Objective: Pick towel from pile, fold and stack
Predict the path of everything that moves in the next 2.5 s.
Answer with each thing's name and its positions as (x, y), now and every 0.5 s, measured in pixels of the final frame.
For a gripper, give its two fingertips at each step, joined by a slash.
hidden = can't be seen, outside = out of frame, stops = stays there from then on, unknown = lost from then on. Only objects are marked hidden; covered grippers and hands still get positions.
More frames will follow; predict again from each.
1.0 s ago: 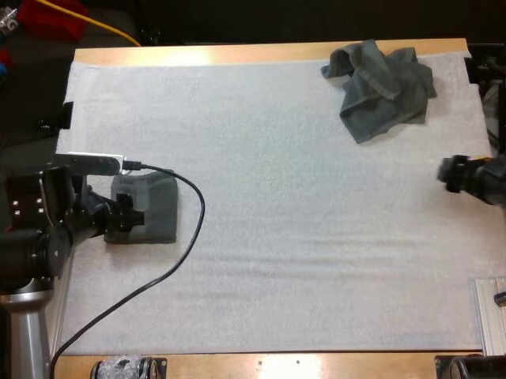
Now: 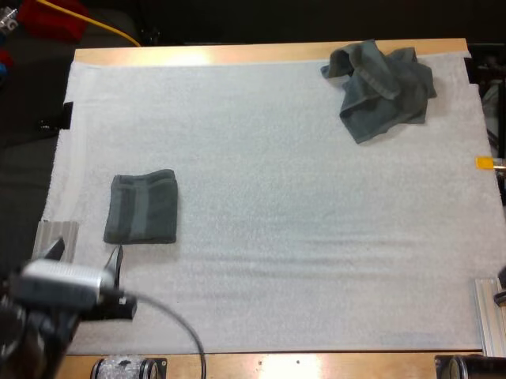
robot's left gripper: (63, 249)/(114, 252) (68, 344)/(119, 354) (69, 364)/(120, 375) (90, 307)/(135, 313) (110, 276)/(151, 280) (111, 271)/(152, 275)
robot's right gripper: outside outside outside outside (474, 269)/outside (468, 268)/outside

